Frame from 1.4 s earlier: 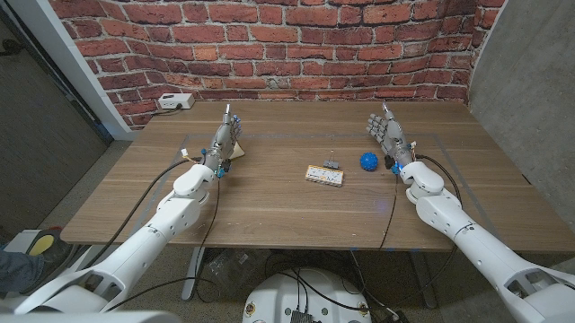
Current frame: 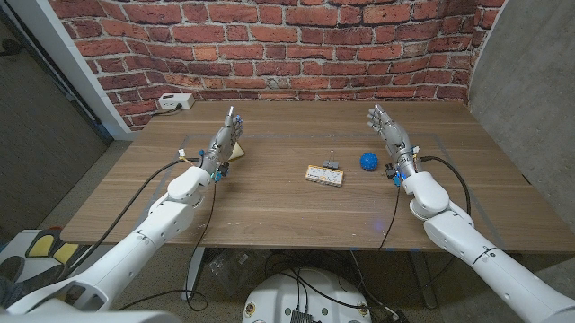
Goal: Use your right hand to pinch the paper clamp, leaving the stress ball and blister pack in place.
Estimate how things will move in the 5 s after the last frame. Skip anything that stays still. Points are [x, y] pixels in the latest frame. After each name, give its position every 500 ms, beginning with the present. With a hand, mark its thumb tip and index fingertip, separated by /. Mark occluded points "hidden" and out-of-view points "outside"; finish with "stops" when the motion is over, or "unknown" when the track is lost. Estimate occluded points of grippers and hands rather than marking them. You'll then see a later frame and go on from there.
right robot hand: [376, 106]/[370, 110] [370, 109]/[367, 110] [364, 113]/[363, 109] [356, 117]/[359, 108] [347, 120]/[354, 107] [338, 124]/[349, 107] [330, 130]/[342, 108] [326, 136]/[336, 112] [325, 143]/[334, 114] [322, 147]/[333, 120] [318, 152]/[331, 125]

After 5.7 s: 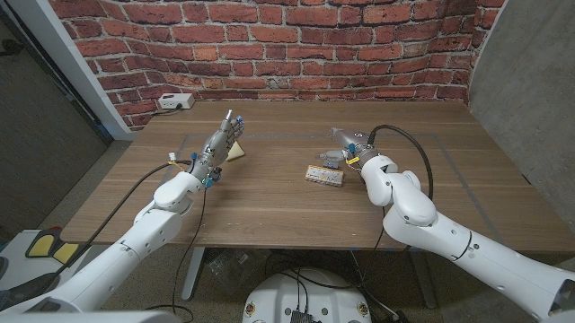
right robot hand: [317, 156]/[331, 130] [319, 159]/[332, 133] [321, 162]/[332, 136] [323, 163]/[332, 139] [324, 164]/[332, 142] [325, 164]/[332, 146] [325, 164]/[332, 149] [325, 164]/[332, 150] stops

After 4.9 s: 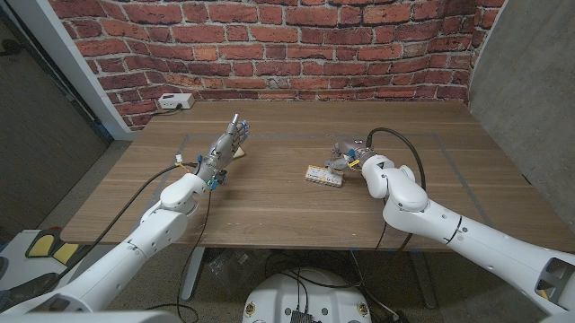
robot's right hand: [330, 160] [330, 158] [330, 157] [330, 155] [332, 153] [334, 152] [334, 151] [332, 148] [332, 148] [332, 149] [333, 153]

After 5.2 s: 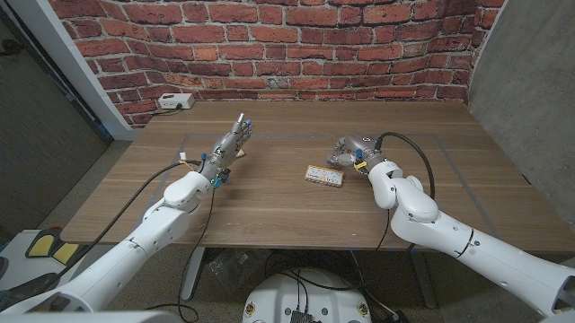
right robot hand: [327, 160]/[333, 153] [326, 161]/[334, 153] [325, 163]/[335, 151] [326, 164]/[335, 151] [327, 165]/[336, 152] [328, 167]/[336, 152] [328, 168]/[336, 152] [328, 170]/[336, 152] [326, 167]/[340, 145] [321, 151]/[333, 138] [323, 130]/[330, 129]

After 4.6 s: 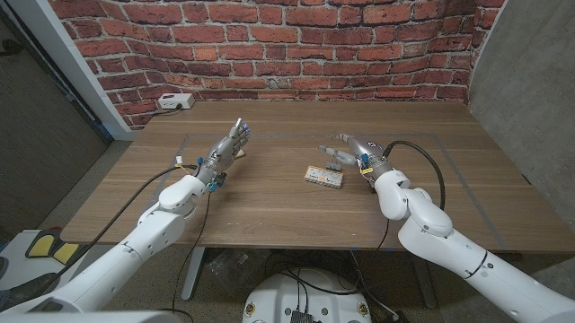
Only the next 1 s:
right robot hand: [320, 147]/[331, 137] [324, 126]/[330, 127] [347, 112]/[340, 117]

